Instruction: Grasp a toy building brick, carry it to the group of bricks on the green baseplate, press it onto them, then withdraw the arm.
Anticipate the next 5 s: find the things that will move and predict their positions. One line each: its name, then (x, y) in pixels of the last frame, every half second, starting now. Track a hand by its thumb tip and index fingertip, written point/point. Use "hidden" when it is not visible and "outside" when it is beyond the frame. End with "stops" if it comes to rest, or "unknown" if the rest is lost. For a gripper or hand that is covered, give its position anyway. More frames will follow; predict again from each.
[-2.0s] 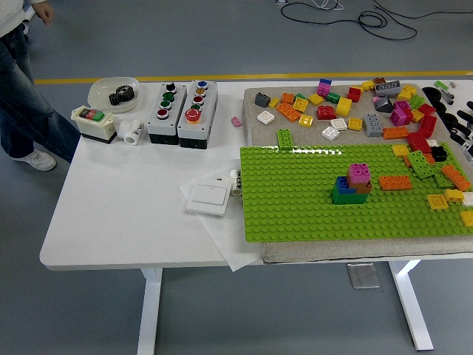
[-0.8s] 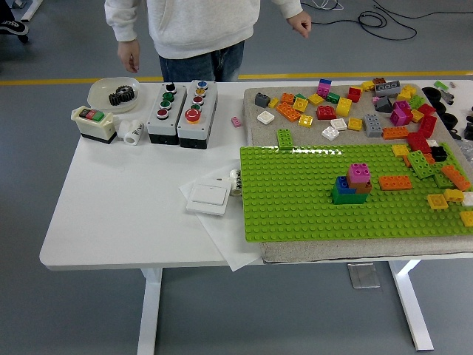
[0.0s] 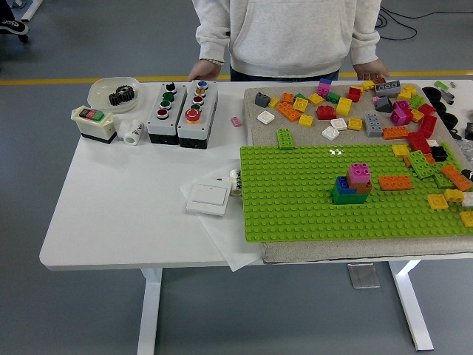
orange flat brick: (456, 177) (456, 177) (456, 177) (455, 176) (450, 175) (449, 174) (440, 175) (423, 175) (423, 184) stops
orange flat brick: (395, 183) (395, 183) (395, 183) (395, 183) (391, 181) (391, 181) (382, 181) stops
green baseplate: (362, 192) (362, 192) (362, 192) (362, 192) (358, 192) (358, 192) (350, 189) (345, 188) stops
multicoloured brick stack: (352, 185) (352, 185) (352, 185) (352, 185) (349, 183) (349, 183) (338, 182) (333, 180) stops
lime green flat brick: (421, 164) (421, 164) (421, 164) (421, 164) (416, 163) (416, 163) (409, 163) (403, 164) stops
white and black robot hand: (462, 172)/(472, 155) (444, 180)/(456, 165) (438, 181)/(450, 167) (440, 177)/(453, 165) (431, 184)/(445, 165) (427, 180)/(441, 160) (415, 181)/(428, 163) (399, 180)/(409, 161) (397, 168)/(407, 148) (405, 173)/(414, 146) (415, 193)/(420, 152)
human hand on the right: (360, 78)/(369, 81) (431, 56)/(446, 55) (403, 98)/(412, 109) (364, 155)/(386, 174) (358, 153)/(380, 172) (360, 153)/(380, 172) (353, 153)/(372, 172) stops

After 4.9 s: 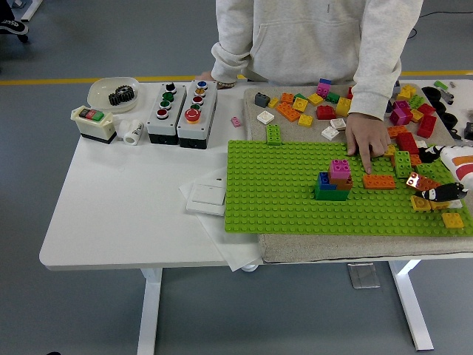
white and black robot hand: (415, 194)/(420, 152) (412, 192)/(420, 152) (408, 190)/(419, 154) (407, 190)/(418, 158) (409, 190)/(418, 158) (408, 190)/(417, 160) (402, 192)/(413, 167) (404, 192)/(418, 167) (404, 190)/(420, 169) (406, 189)/(422, 172) (407, 189)/(422, 175)
human hand on the right: (350, 153)/(370, 173) (349, 153)/(369, 172) (349, 153)/(369, 172) (365, 160)/(375, 180) (371, 164)/(377, 184) (365, 154)/(371, 173) (347, 137)/(361, 158) (342, 137)/(360, 159) (342, 138)/(360, 159) (342, 138)/(360, 159) (375, 125)/(388, 131)

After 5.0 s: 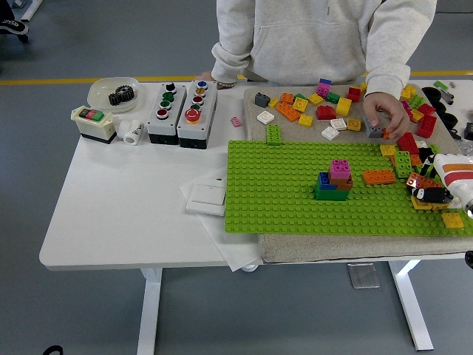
orange flat brick: (423, 183) (423, 183) (423, 183) (422, 180) (419, 171) (411, 163) (398, 158) (384, 163) (368, 184) (361, 193) (361, 193)
orange flat brick: (379, 177) (379, 177) (379, 177) (379, 177) (379, 177) (379, 177) (379, 177) (379, 177) (379, 177) (381, 174) (398, 181)
white and black robot hand: (407, 189)/(422, 175) (408, 188)/(422, 174) (408, 188)/(421, 173) (407, 187)/(420, 171) (407, 177)/(420, 163) (406, 168)/(418, 154) (398, 161)/(410, 147) (386, 163)/(395, 147) (376, 170)/(384, 153) (385, 179)/(394, 160) (396, 187)/(404, 164)
human hand on the right: (375, 125)/(388, 131) (370, 122)/(380, 132) (343, 119)/(353, 136) (344, 119)/(353, 136) (344, 119)/(353, 136) (344, 119)/(353, 136) (344, 119)/(353, 136) (345, 120)/(354, 136) (350, 125)/(360, 137) (369, 149)/(379, 162) (396, 172)/(414, 183)

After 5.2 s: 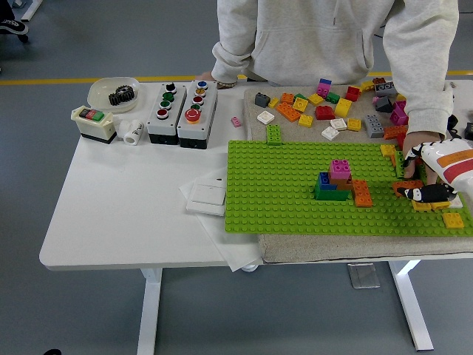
orange flat brick: (361, 193) (363, 191) (364, 190) (365, 180) (365, 138) (359, 138) stops
lime green flat brick: (403, 164) (414, 156) (421, 151) stops
white and black robot hand: (398, 190)/(404, 166) (400, 198)/(408, 173) (403, 198)/(411, 173) (405, 195)/(413, 171) (406, 193)/(414, 169) (404, 192)/(411, 167) (397, 192)/(404, 167) (398, 193)/(402, 167) (400, 194)/(401, 169) (400, 194)/(401, 171) (404, 194)/(404, 172)
human hand on the left: (211, 84)/(194, 80) (217, 81)/(197, 80) (287, 121)/(268, 125) (373, 167)/(361, 176) (359, 128)/(361, 139) (340, 118)/(337, 133) (308, 112)/(304, 124) (291, 109)/(288, 122) (284, 106)/(282, 120) (281, 103)/(279, 117) (278, 99)/(275, 113)
human hand on the right: (407, 177)/(430, 186) (414, 157)/(437, 171) (418, 154)/(437, 161) (403, 153)/(427, 164) (410, 160)/(434, 172) (447, 193)/(465, 200) (443, 209)/(461, 216) (435, 205)/(457, 221) outside outside (455, 141)/(462, 148)

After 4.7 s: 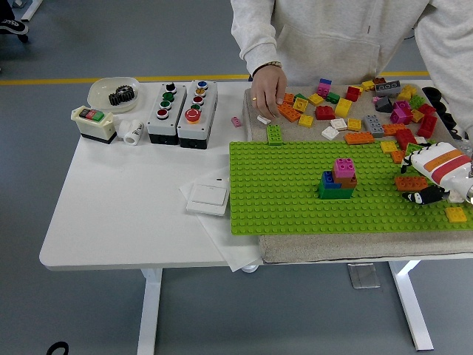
white and black robot hand: (402, 195)/(402, 172) (406, 193)/(406, 172) (407, 194)/(409, 174) (407, 193)/(409, 175) (407, 192)/(410, 176) (408, 189)/(413, 177) (408, 188)/(413, 177) (403, 189)/(404, 171) (402, 195)/(401, 176) (400, 193)/(398, 176) (400, 189)/(396, 175)
human hand on the left: (280, 103)/(277, 116) (276, 97)/(274, 110) (265, 78)/(262, 90) (246, 74)/(238, 83) (238, 75)/(223, 82) (236, 79)/(218, 83) (225, 77)/(211, 79) stops
human hand on the right: outside (455, 141)/(462, 148) (444, 117)/(447, 121) (397, 110)/(411, 121) (368, 107)/(389, 121) (368, 110)/(389, 122) stops

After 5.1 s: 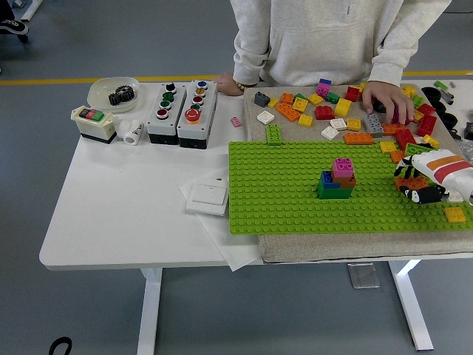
orange flat brick: (412, 183) (412, 183) (412, 183) (412, 183) (412, 183) (413, 187) (414, 188) (413, 188) (412, 187) (414, 191) (416, 195)
white and black robot hand: (400, 188)/(395, 175) (398, 183)/(392, 171) (395, 189)/(389, 171) (399, 195)/(392, 175) (403, 196)/(396, 175) (405, 192)/(398, 177) (406, 188)/(399, 177) (406, 182)/(399, 173) (404, 179)/(396, 171) (404, 187)/(395, 174) (405, 202)/(398, 188)
human hand on the right: (369, 112)/(389, 123) (369, 112)/(389, 123) (367, 112)/(389, 122) (402, 106)/(435, 121) (405, 124)/(442, 136) (404, 142)/(438, 151) (411, 158)/(438, 168) (418, 172)/(441, 185) (418, 179)/(443, 191) (419, 181)/(443, 188) (418, 177)/(447, 177)

